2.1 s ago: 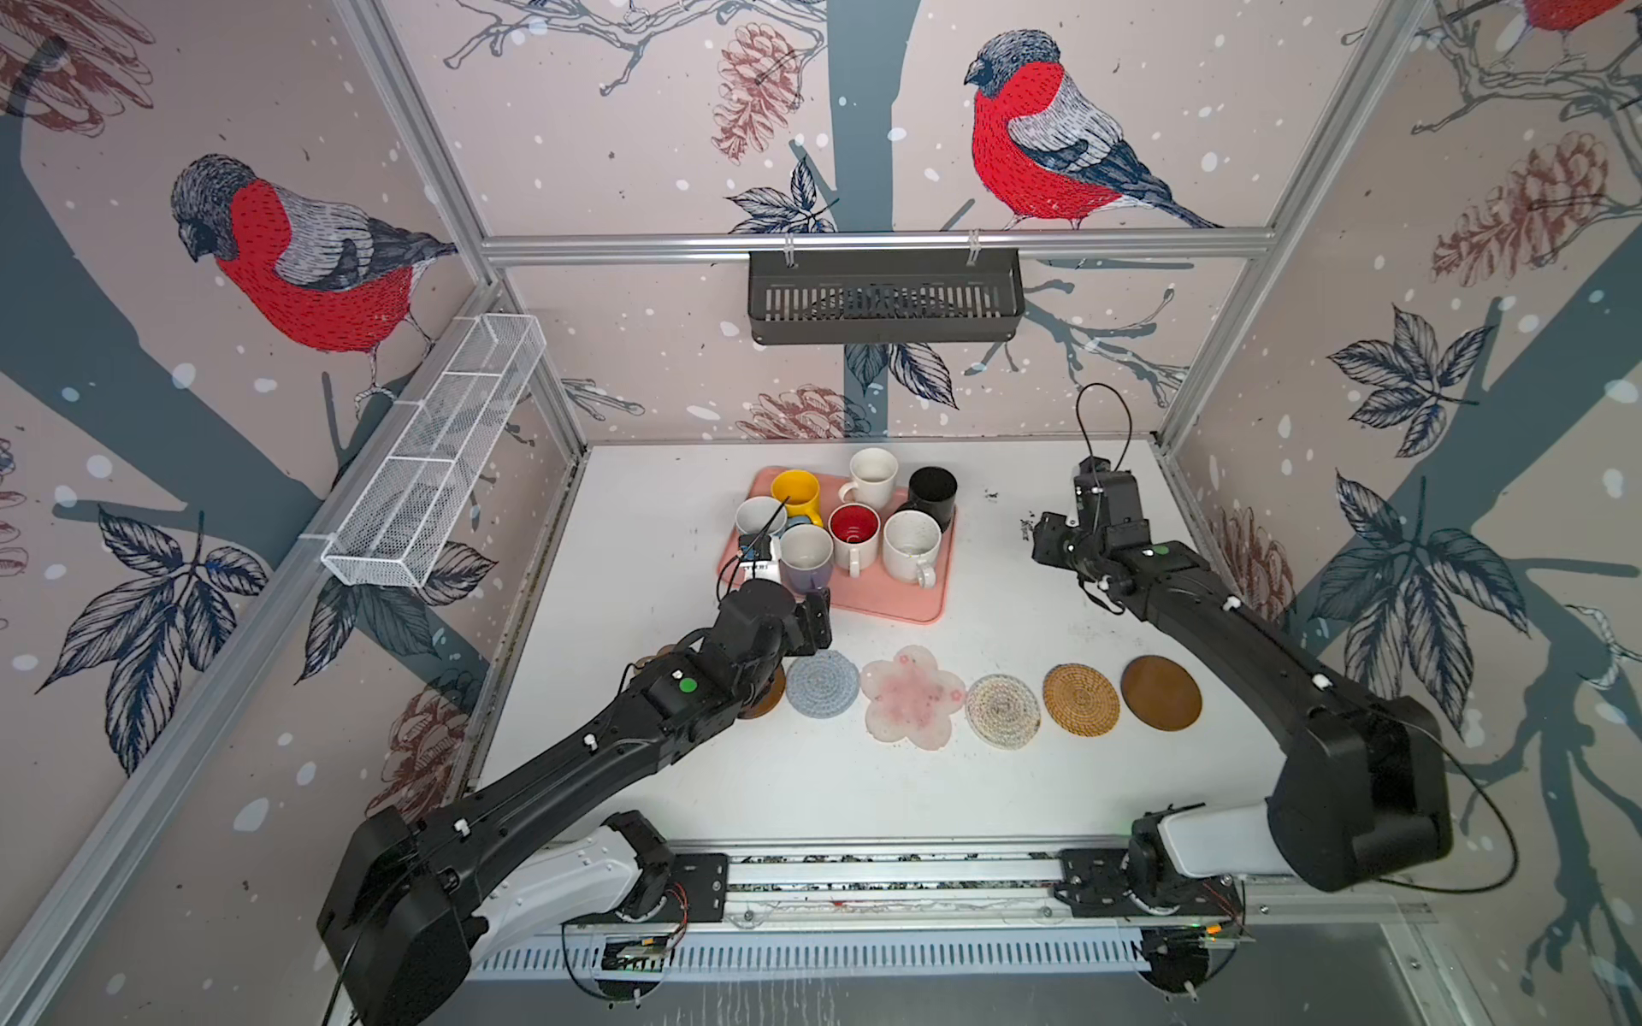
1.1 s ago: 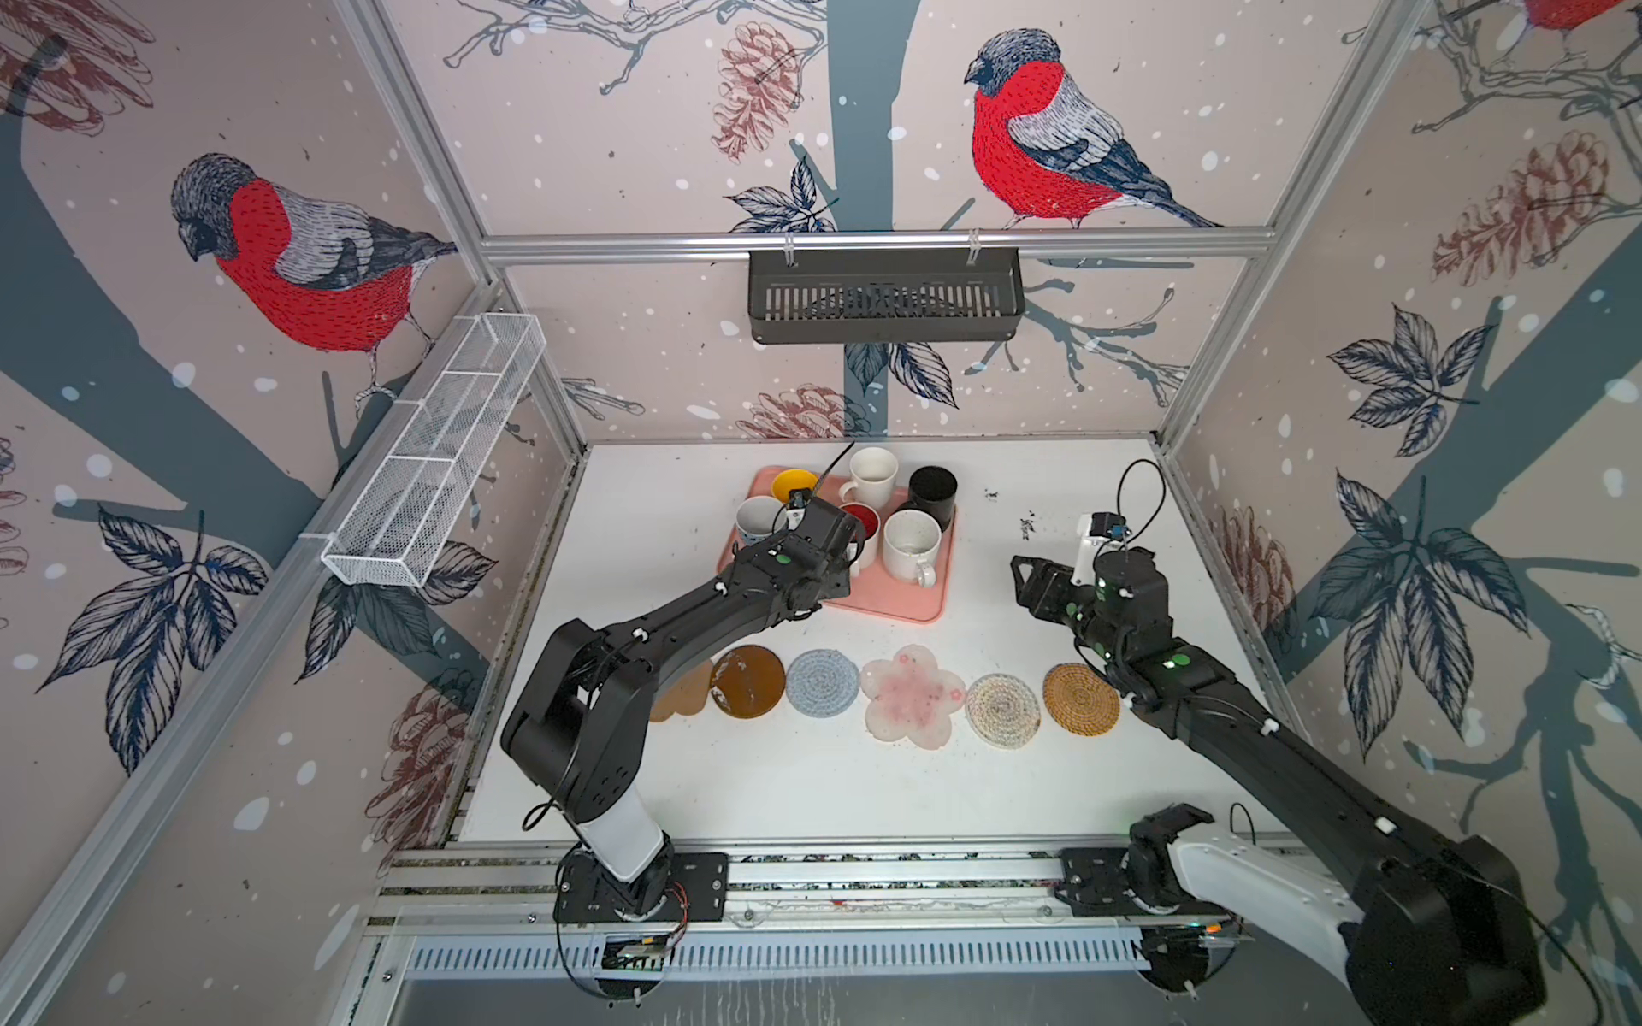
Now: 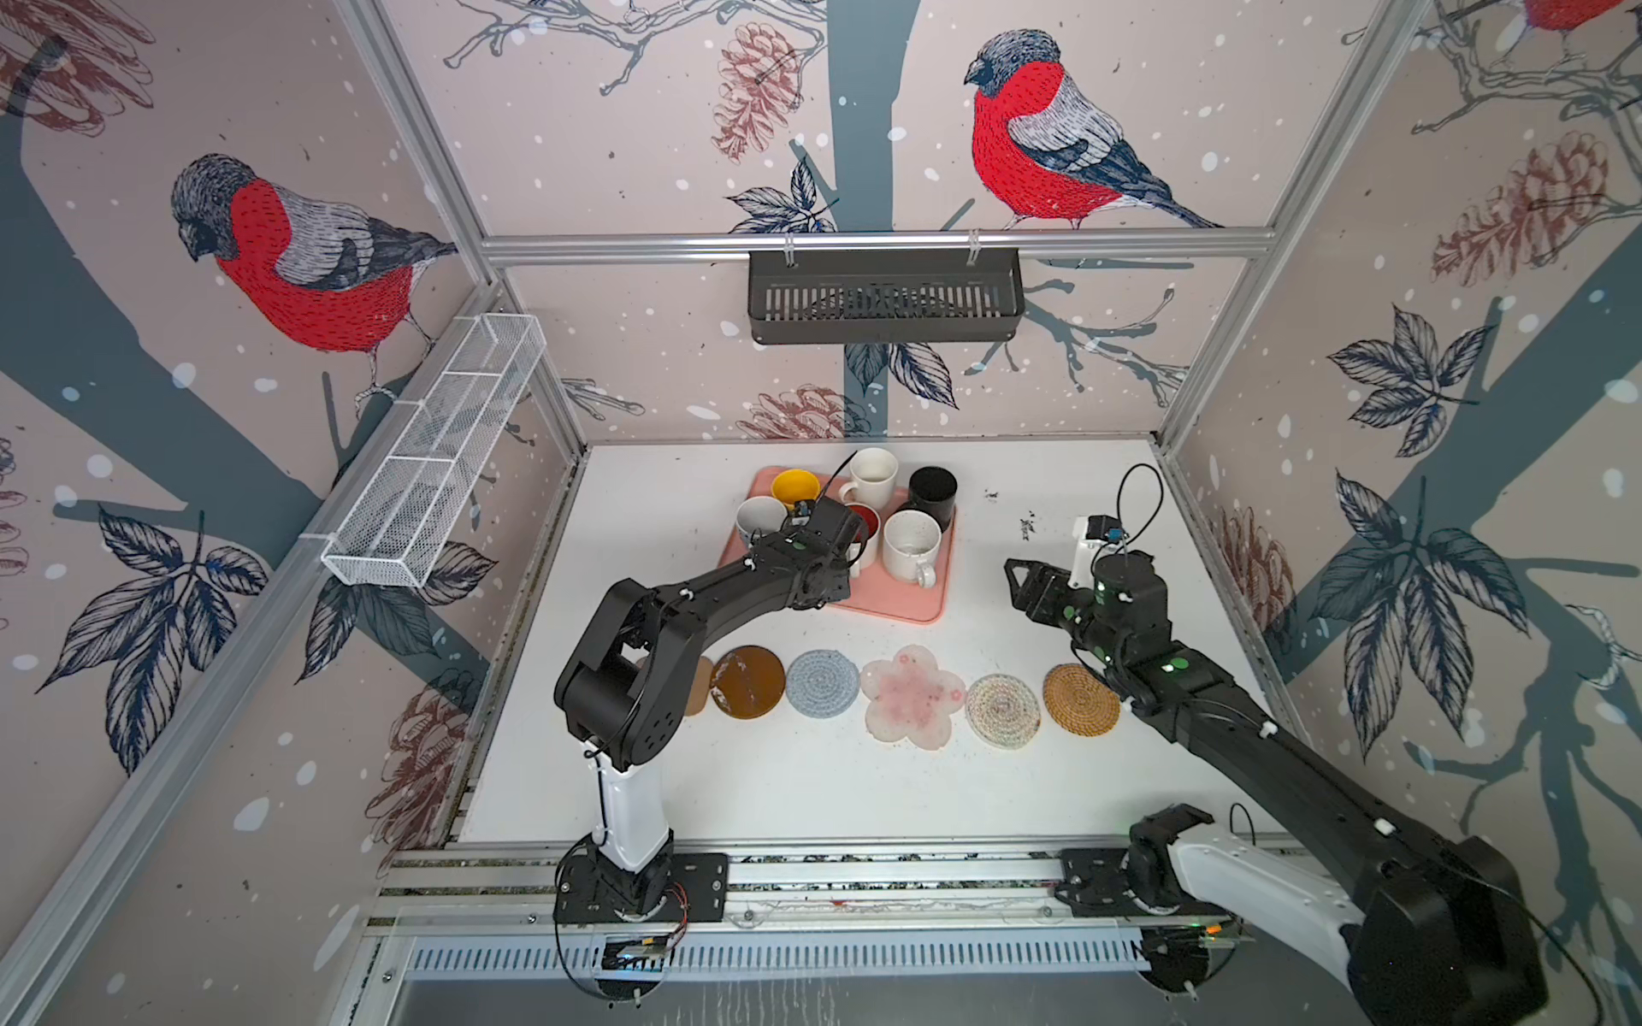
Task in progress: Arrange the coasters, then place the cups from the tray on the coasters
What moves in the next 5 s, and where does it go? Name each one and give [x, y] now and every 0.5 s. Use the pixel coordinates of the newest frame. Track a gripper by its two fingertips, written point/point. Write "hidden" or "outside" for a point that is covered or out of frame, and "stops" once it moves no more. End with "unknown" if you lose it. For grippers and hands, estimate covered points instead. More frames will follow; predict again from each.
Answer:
robot's left gripper: [808, 583]/[828, 581] [804, 584]/[821, 582] [804, 589]/[821, 588] [807, 588]/[816, 587] [803, 590]/[813, 589] [798, 588]/[808, 587] [779, 612]/[789, 610] [726, 651]/[736, 647] [687, 671]/[697, 665] [676, 692]/[686, 686] [674, 701]/[683, 694]

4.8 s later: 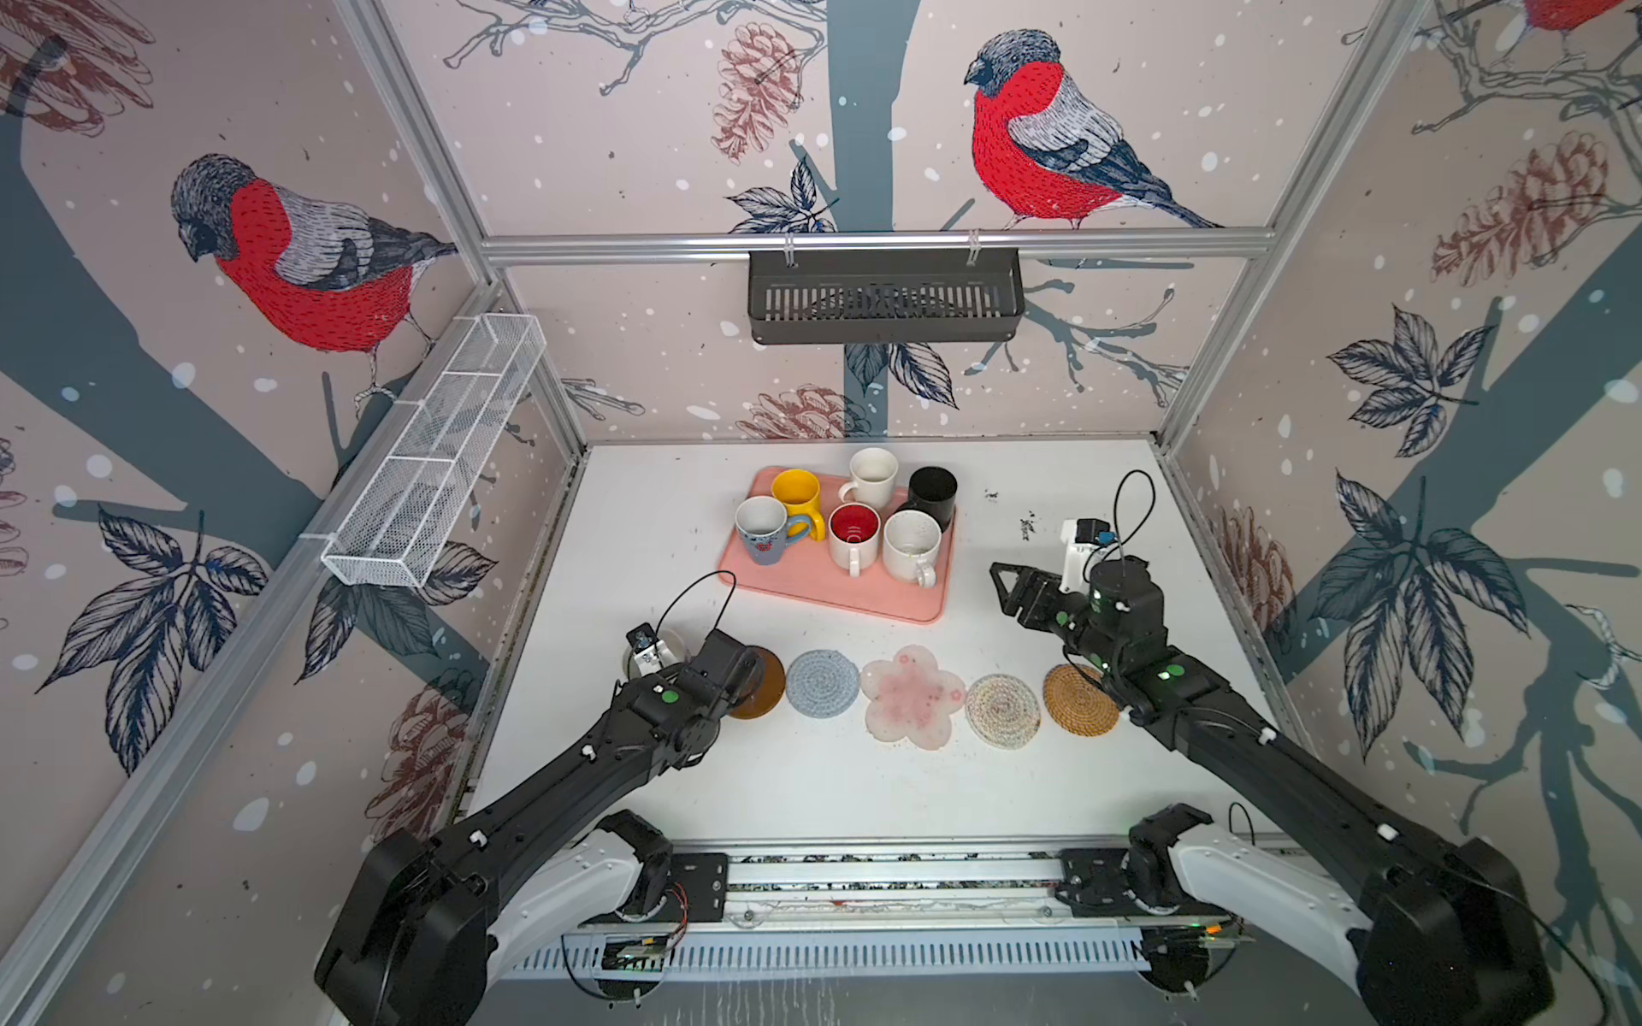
robot's left gripper: [673, 702]/[683, 696] [674, 698]/[683, 692] [676, 698]/[686, 692] [671, 698]/[694, 683] [660, 679]/[707, 650] [667, 645]/[718, 620] [708, 605]/[767, 590] [729, 584]/[794, 574] stops
robot's right gripper: [992, 567]/[1028, 576] [993, 567]/[1029, 576] [993, 567]/[1029, 576] [993, 567]/[1029, 576] [992, 566]/[1030, 575] [974, 565]/[1012, 571] [930, 573]/[967, 571] [917, 571]/[951, 568] [908, 575]/[938, 571] stops

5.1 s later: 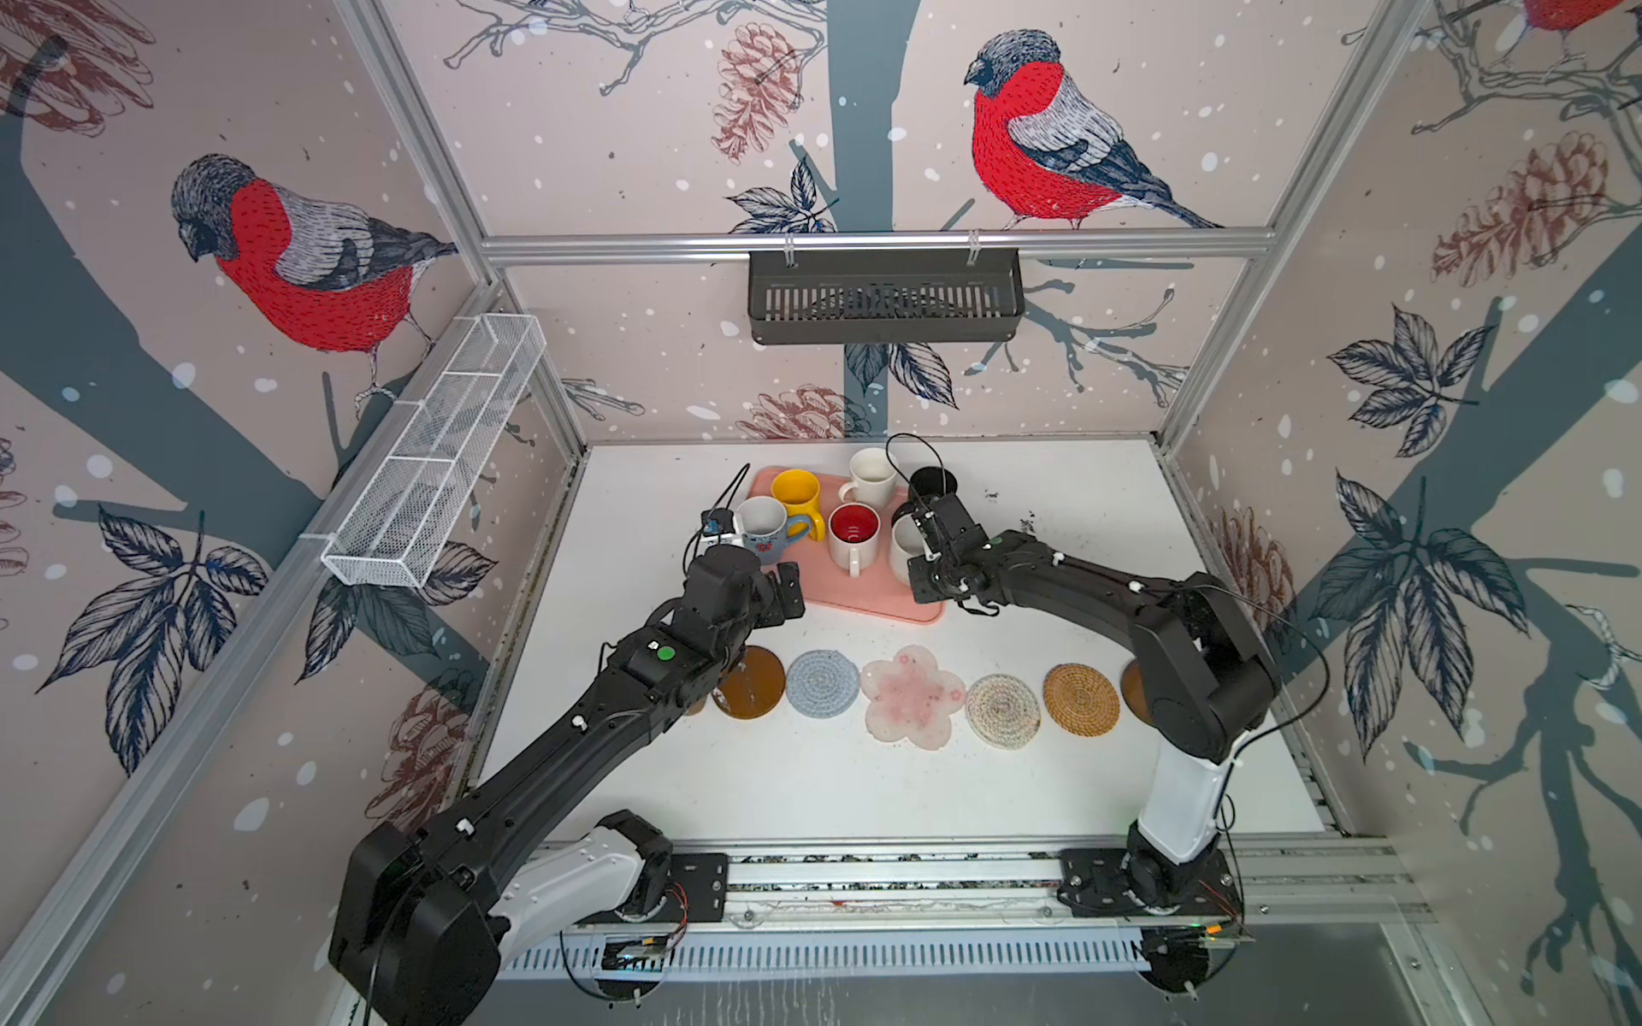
white speckled mug: [916, 544] [921, 539] [926, 531] [880, 564] [833, 596] [777, 631] [747, 648] stops
robot's left gripper: [731, 577]/[795, 568] [727, 578]/[791, 568] [724, 578]/[789, 568] [715, 575]/[782, 564] [694, 582]/[763, 569] [667, 575]/[738, 558] [649, 572]/[722, 554] stops
robot's right gripper: [919, 578]/[930, 576] [927, 575]/[938, 573] [931, 567]/[943, 565] [914, 576]/[925, 573] [858, 626]/[869, 619] [800, 660]/[810, 652] [770, 673]/[779, 664] [765, 685]/[774, 675] [764, 684]/[772, 674] [763, 690]/[776, 675] [752, 692]/[784, 659]

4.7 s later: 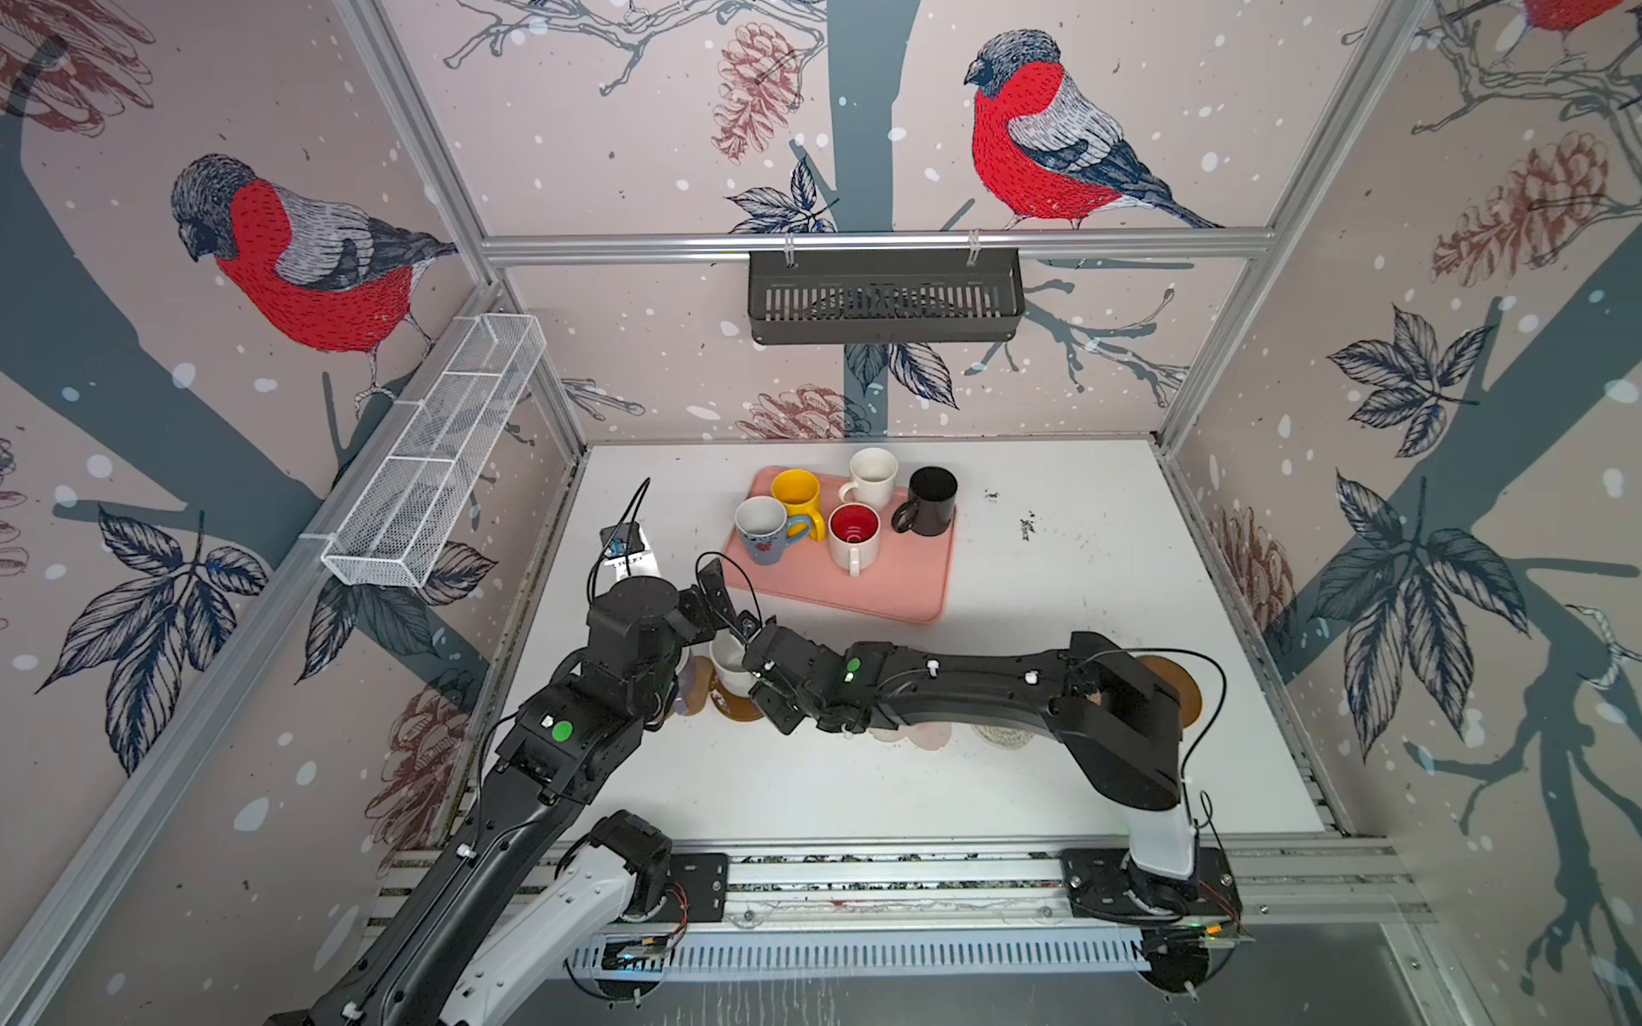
robot's left gripper: [644, 581]/[718, 563] [649, 579]/[722, 563] [678, 569]/[744, 557] [739, 551]/[798, 545] [795, 545]/[845, 543] [844, 548]/[881, 549] [855, 558]/[884, 558] [851, 563]/[875, 563] [857, 561]/[867, 561] stops
robot's right gripper: [756, 695]/[781, 668] [750, 679]/[785, 645] [815, 628]/[854, 602] [897, 582]/[937, 574] [946, 567]/[988, 569] [977, 566]/[1026, 572] stops

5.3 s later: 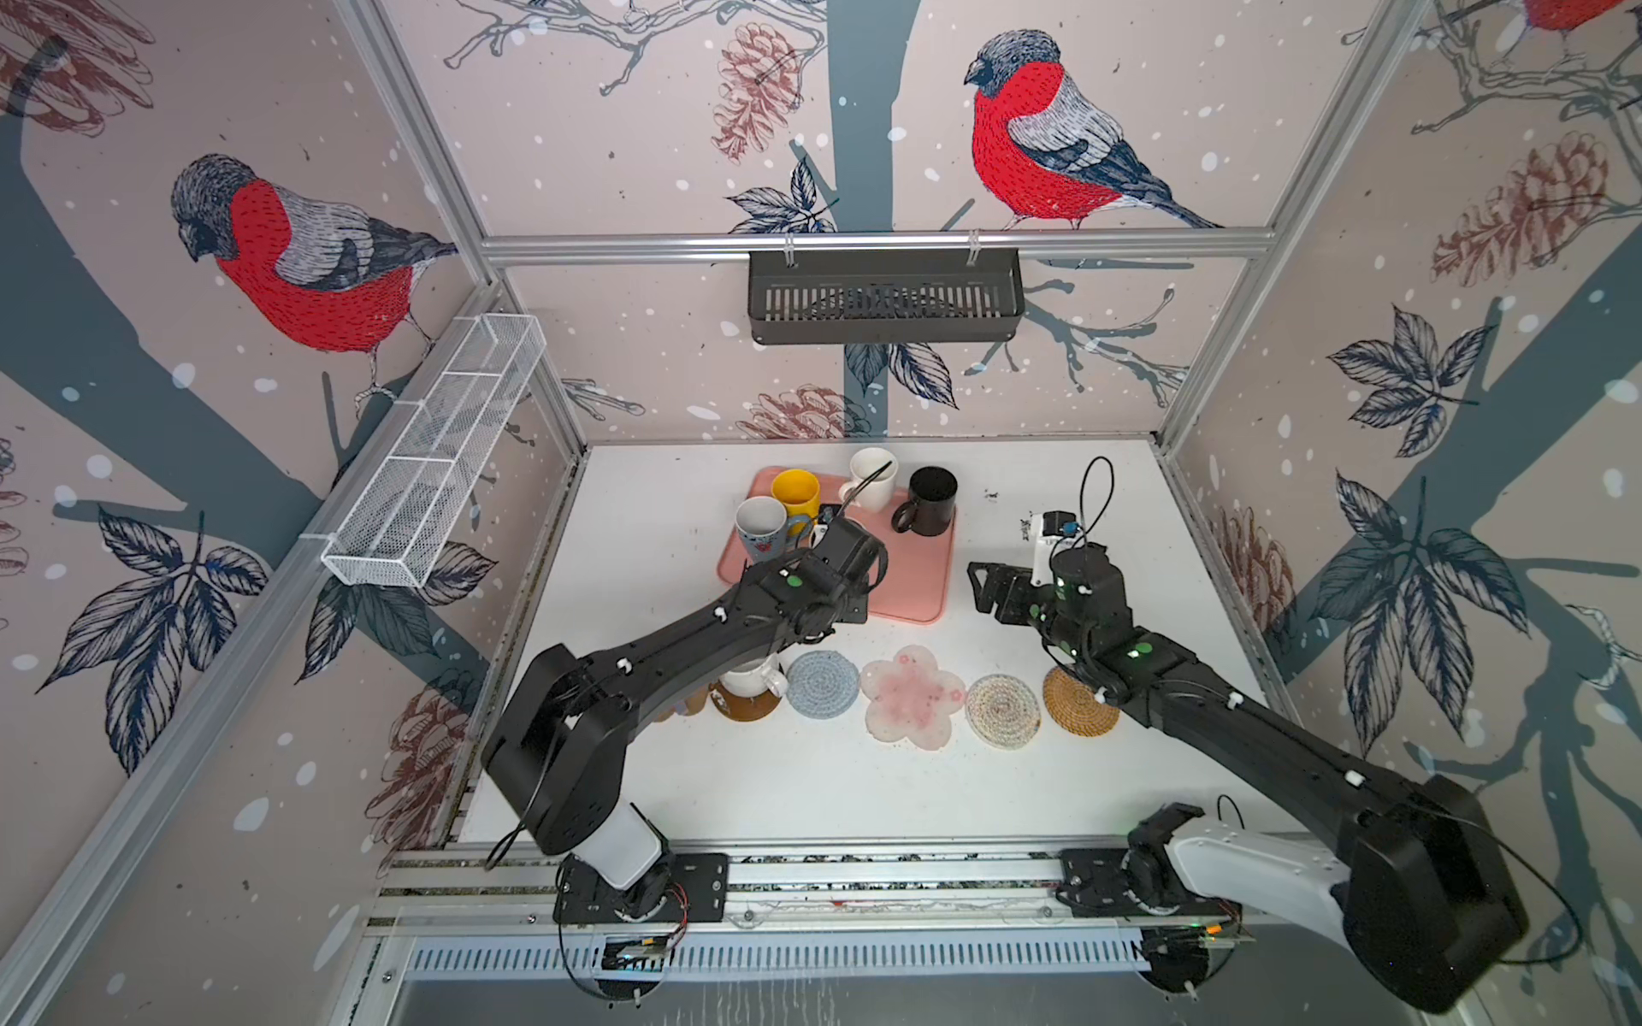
white mug with red interior: hidden [824, 582] [822, 604] [825, 623] [820, 647] [820, 660] stops
robot's left gripper: [833, 587]/[844, 587] [815, 623]/[826, 623] [812, 645]/[823, 645] [821, 664]/[833, 664] [822, 687]/[833, 687] [815, 700]/[826, 699] [817, 700]/[828, 699] [819, 703]/[830, 703] [818, 705]/[830, 705] [803, 701]/[847, 699] [772, 668]/[841, 665]

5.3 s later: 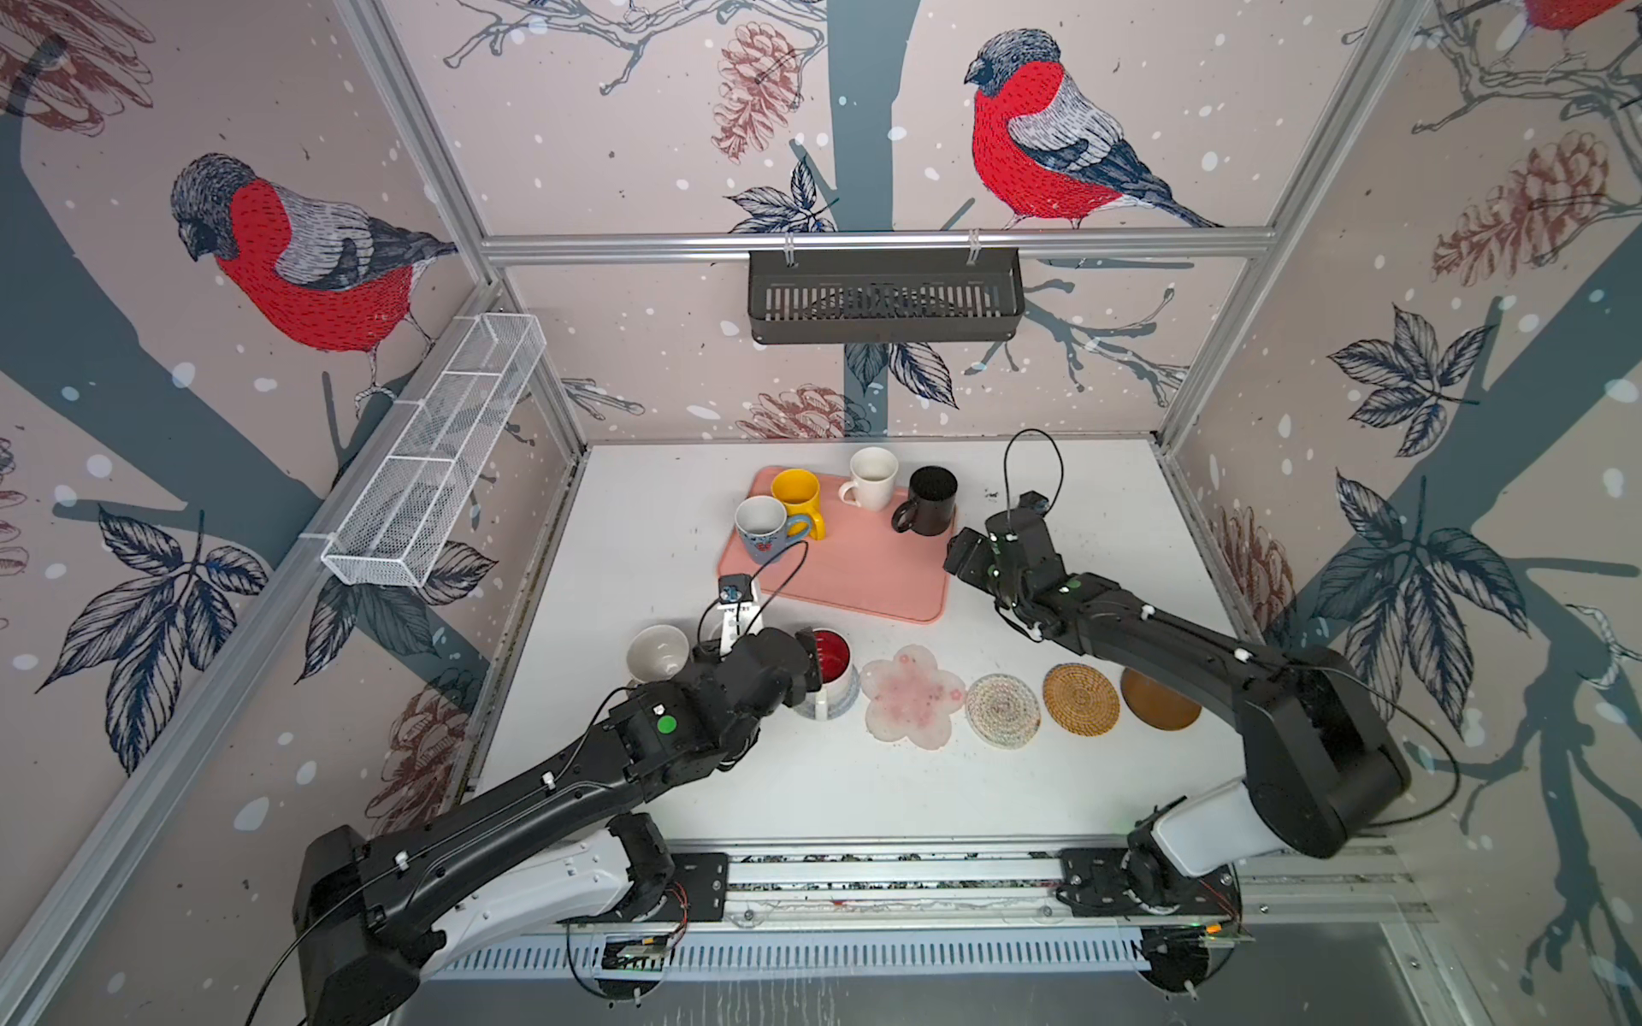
robot's left gripper: [740, 640]/[811, 633] [716, 613]/[783, 606] stops
robot's right gripper: [950, 543]/[996, 566] [910, 513]/[953, 539] [893, 504]/[936, 530] [896, 509]/[938, 534] [912, 526]/[954, 546] [914, 525]/[950, 536] [913, 527]/[942, 533] stops

